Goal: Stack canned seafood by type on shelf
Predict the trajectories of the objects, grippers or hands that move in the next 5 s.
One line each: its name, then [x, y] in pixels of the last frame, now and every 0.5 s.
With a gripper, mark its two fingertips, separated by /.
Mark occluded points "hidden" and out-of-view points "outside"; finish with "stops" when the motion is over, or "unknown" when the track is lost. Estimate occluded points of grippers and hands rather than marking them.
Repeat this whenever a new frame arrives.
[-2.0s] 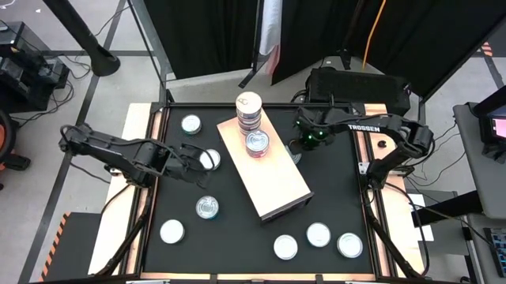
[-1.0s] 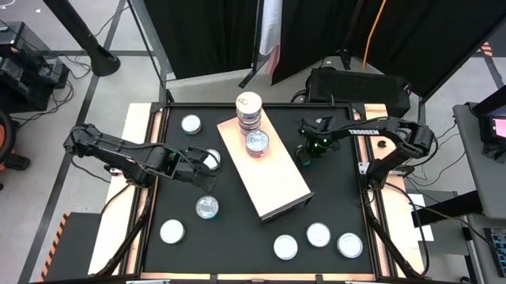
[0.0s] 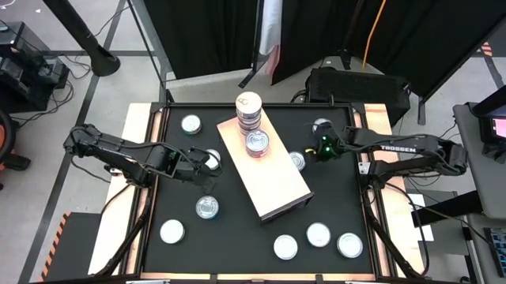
blue-label seafood can: [295, 162] [303, 163] [312, 164] [320, 166] [326, 164] [331, 163] hidden hidden [297, 156] [278, 167] [276, 169]
right gripper: [307, 158]/[304, 149] [311, 159]/[309, 150] [316, 161]/[313, 152] [320, 163]/[317, 153] [325, 166]/[322, 156] [329, 169]/[325, 158] [325, 168]/[322, 158] [320, 164]/[316, 151] [305, 165]/[301, 149] [288, 177]/[285, 159] [285, 179]/[282, 161]

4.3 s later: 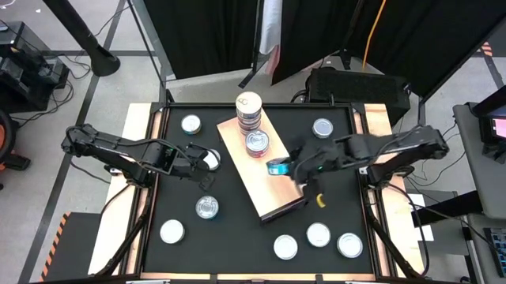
blue-label seafood can: [279, 166] [277, 168] [274, 170] [271, 172] stops
blue-label seafood can: [207, 207] [207, 207] [207, 207] [207, 207] [207, 207] [207, 207] [207, 207] [207, 207] [206, 208] [198, 212] [196, 212]
left gripper: [208, 179]/[214, 162] [208, 179]/[214, 162] [208, 180]/[214, 162] [208, 180]/[214, 161] [208, 178]/[214, 160] [205, 178]/[210, 160] [194, 185]/[194, 165] [199, 212]/[203, 196] [192, 219]/[200, 203] stops
right gripper: [289, 176]/[286, 159] [286, 178]/[283, 160] [283, 180]/[281, 161] [280, 181]/[277, 162] [275, 181]/[273, 161] [274, 178]/[270, 159] [280, 169]/[272, 148] [283, 155]/[275, 130] [289, 156]/[285, 134] stops

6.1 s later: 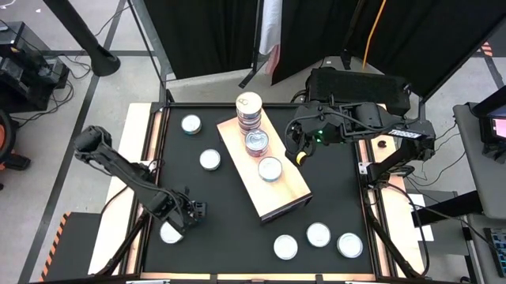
blue-label seafood can: [195, 211] [213, 191] [232, 175] [250, 169] [268, 163] stops
left gripper: [193, 219]/[198, 204] [208, 201]/[213, 184] [224, 186]/[228, 167] [244, 178]/[248, 162] [264, 171]/[268, 157] [263, 173]/[267, 157] [259, 176]/[264, 156] [255, 160]/[253, 141] [251, 151]/[246, 133] [248, 154]/[244, 134] [247, 155]/[243, 136]
right gripper: [289, 158]/[285, 136] [288, 155]/[284, 133] [291, 151]/[288, 129] [312, 141]/[307, 118] [333, 130]/[326, 107] [330, 132]/[320, 109] [330, 136]/[327, 115] [324, 138]/[320, 120] [318, 138]/[316, 122] [315, 138]/[316, 123] [317, 144]/[317, 128]

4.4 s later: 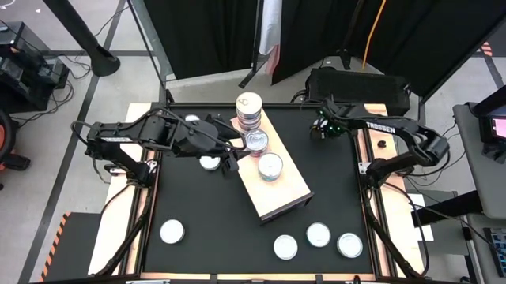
silver pull-tab can: [322, 128] [323, 133] [324, 138] [324, 140] [324, 140] [322, 143] [319, 147] [313, 155] [297, 174] [285, 190] [284, 190]
left gripper: [248, 154]/[244, 134] [247, 155]/[243, 135] [246, 156]/[242, 137] [246, 156]/[241, 137] [246, 156]/[241, 137] [246, 156]/[241, 137] [246, 155]/[241, 137] [246, 151]/[241, 132] [245, 145]/[241, 126] [241, 149]/[238, 130] [230, 157]/[230, 139]
right gripper: [315, 136]/[315, 121] [316, 142]/[317, 127] [318, 148]/[319, 132] [318, 149]/[319, 134] [318, 146]/[319, 133] [319, 147]/[321, 136] [320, 149]/[323, 139] [316, 153]/[320, 144] [301, 169]/[308, 159] [293, 183]/[303, 173] [306, 183]/[315, 168]

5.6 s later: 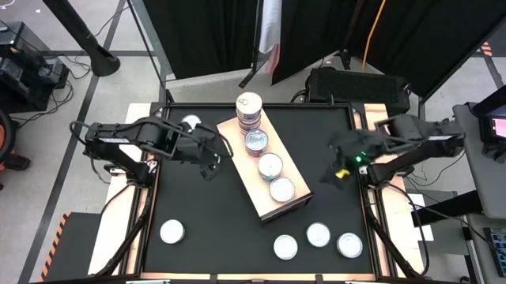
blue-label seafood can: [318, 234] [318, 234] [318, 234] [318, 234] [318, 234] [318, 234] [318, 234] [325, 238] [330, 243] stops
left gripper: [217, 168]/[221, 150] [207, 174]/[215, 156] [209, 183]/[215, 165] [214, 201]/[217, 181] [215, 216]/[220, 196] [215, 222]/[221, 202] stops
right gripper: [322, 181]/[329, 163] [333, 225]/[327, 206] [331, 245]/[325, 227] [331, 247]/[326, 229] [331, 246]/[325, 229] [331, 244]/[325, 227] [330, 243]/[326, 226] [333, 246]/[329, 228] [336, 249]/[332, 231] [338, 251]/[334, 233] [333, 250]/[329, 233]

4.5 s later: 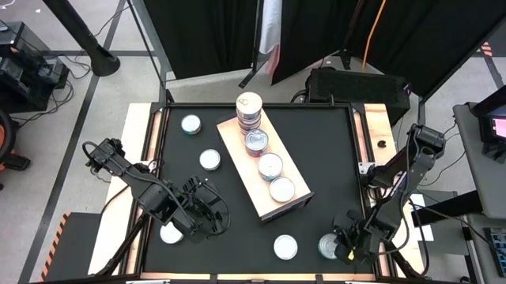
blue-label seafood can: [330, 246] [329, 246] [329, 246] [328, 245] [327, 245] [325, 245] [320, 243] stops
right gripper: [338, 251]/[334, 233] [333, 250]/[329, 233] [329, 250]/[325, 233] [326, 249]/[322, 233] [326, 250]/[322, 234] [322, 249]/[318, 233] [316, 247]/[313, 231] [312, 243]/[310, 228] [313, 243]/[312, 228] [318, 246]/[318, 230] [322, 248]/[322, 231]

